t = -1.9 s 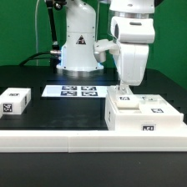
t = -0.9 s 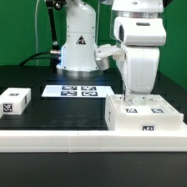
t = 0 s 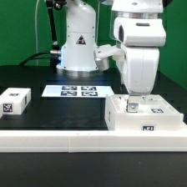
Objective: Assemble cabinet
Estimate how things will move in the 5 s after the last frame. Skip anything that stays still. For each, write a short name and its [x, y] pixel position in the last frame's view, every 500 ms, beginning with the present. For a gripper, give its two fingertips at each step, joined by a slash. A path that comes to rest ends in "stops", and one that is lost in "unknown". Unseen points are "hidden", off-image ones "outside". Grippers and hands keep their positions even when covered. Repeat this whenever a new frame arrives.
gripper: [132, 109]/[125, 94] [127, 94]/[125, 83] [124, 90]/[126, 81] [114, 90]/[132, 83] [113, 92]/[145, 87] [117, 91]/[152, 89] [115, 95]/[151, 93] [116, 105]/[150, 103] [115, 107]/[149, 105] [108, 112]/[142, 110] [109, 112]/[143, 110]

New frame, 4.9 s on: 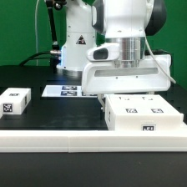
white cabinet door with handle: [128, 105] [128, 105] [126, 104] [123, 102] [124, 101] [126, 95] [126, 96] [125, 94] [125, 93] [126, 93] [126, 93]
white cabinet body: [142, 114] [142, 114] [140, 113] [137, 112] [138, 111] [140, 105] [140, 106] [138, 102] [138, 100] [139, 99] [140, 98]
gripper: [109, 112]/[142, 110] [111, 113]/[145, 111] [120, 113]/[137, 112] [128, 113]/[129, 113] [128, 109]/[129, 109] [131, 91]/[132, 91] [131, 94]/[131, 94] [128, 84]/[128, 84] [129, 82]/[129, 82] [132, 71]/[132, 71] [131, 72]/[131, 72]

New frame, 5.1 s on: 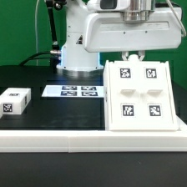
white cabinet door with handle: [127, 93] [124, 105] stops
white cabinet body: [140, 98] [139, 101] [138, 101] stops
gripper: [131, 71]/[131, 71] [132, 64]/[132, 64] [132, 66]/[133, 66] [119, 66]/[145, 65] [105, 70]/[142, 68] [84, 76]/[119, 75] [83, 76]/[117, 75] [49, 77]/[84, 76] [33, 77]/[68, 76] [7, 81]/[41, 81] outside/[31, 88]

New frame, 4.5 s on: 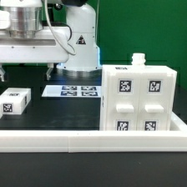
white rectangular cabinet top: [14, 101] [14, 101] [14, 101] [14, 101] [18, 94] [23, 88] [43, 69] [59, 57] [70, 52] [88, 49] [109, 46]
gripper: [7, 81]/[41, 81] outside/[31, 88] outside/[29, 96] outside/[29, 99] [2, 99]/[25, 99] [8, 89]/[32, 89] [31, 68]/[56, 68] [44, 61]/[69, 60] [58, 51]/[83, 50] [98, 39]/[126, 39] [111, 38]/[140, 39]

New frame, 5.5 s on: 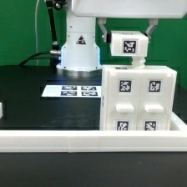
white cabinet door with handle: [124, 105] [127, 105] stops
white cabinet body: [138, 101] [140, 101] stops
white rectangular cabinet top: [129, 44] [143, 45] [146, 44] [147, 47] [147, 49] [146, 50] [144, 50] stops
gripper: [111, 42]/[141, 42] [123, 47]/[154, 48] [126, 49]/[156, 50] [126, 50]/[157, 51] [126, 54]/[158, 55] [126, 54]/[158, 55] [120, 54]/[163, 55] [119, 54]/[164, 55] [120, 52]/[166, 52] [118, 49]/[164, 47] [118, 49]/[164, 48]

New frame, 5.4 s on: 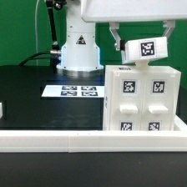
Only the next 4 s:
white cabinet door with handle: [128, 106] [128, 106] [128, 106] [129, 106] [130, 107] [131, 106] stops
white cabinet body: [141, 102] [141, 102] [142, 102] [142, 102] [143, 102] [145, 102] stops
white rectangular cabinet top: [144, 51] [143, 51] [142, 51] [143, 51] [146, 52] [149, 53] [149, 54] stops
gripper: [125, 50]/[157, 49] [125, 50]/[157, 49] [126, 50]/[157, 49] [131, 50]/[156, 49] [137, 50]/[152, 50] [142, 50]/[150, 51] [144, 40]/[157, 38] [142, 39]/[162, 36] [135, 41]/[174, 35]

